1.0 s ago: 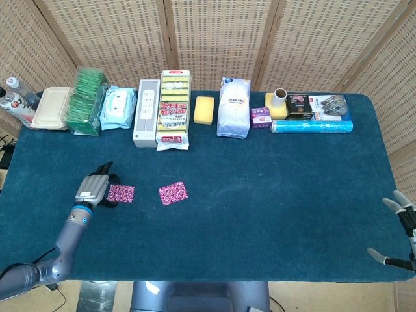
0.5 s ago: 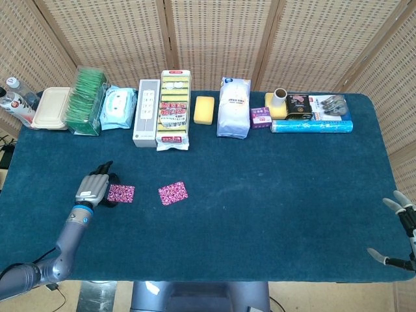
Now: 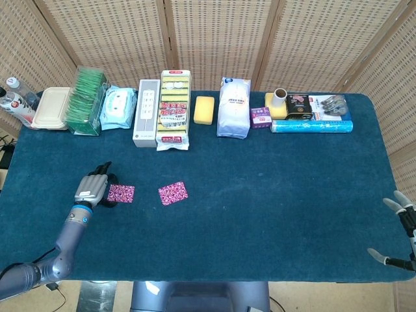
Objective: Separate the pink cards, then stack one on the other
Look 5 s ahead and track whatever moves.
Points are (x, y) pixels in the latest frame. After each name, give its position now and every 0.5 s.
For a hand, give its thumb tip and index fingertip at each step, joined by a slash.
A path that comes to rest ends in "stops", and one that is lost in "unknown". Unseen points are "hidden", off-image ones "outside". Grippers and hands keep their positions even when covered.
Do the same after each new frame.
pink patterned card: (121, 194) (120, 193) (124, 191) (140, 190) (158, 192) (169, 194) (172, 193) stops
left robot hand: (116, 203)/(117, 183) (114, 202)/(116, 183) (118, 200)/(120, 180) (134, 200)/(135, 180) (151, 203)/(150, 184) (164, 205)/(161, 187) (169, 204)/(163, 186) (168, 204)/(162, 187) (170, 201)/(163, 186) (172, 202)/(164, 186) (171, 205)/(165, 186)
right robot hand: (368, 249)/(384, 200) (367, 249)/(383, 200) (368, 249)/(383, 200) (368, 249)/(384, 200) (369, 249)/(385, 199) (370, 249)/(387, 199) (372, 248)/(389, 198) stops

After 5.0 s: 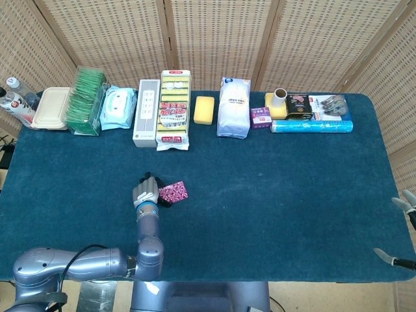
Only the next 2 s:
left robot hand: (171, 205)/(165, 186) (170, 203)/(164, 183) (151, 187)/(141, 146) (105, 187)/(96, 137) (49, 228)/(34, 179)
right robot hand: (374, 249)/(392, 198) (374, 249)/(393, 198) (371, 248)/(387, 198) (365, 249)/(379, 199) (374, 235)/(394, 188)

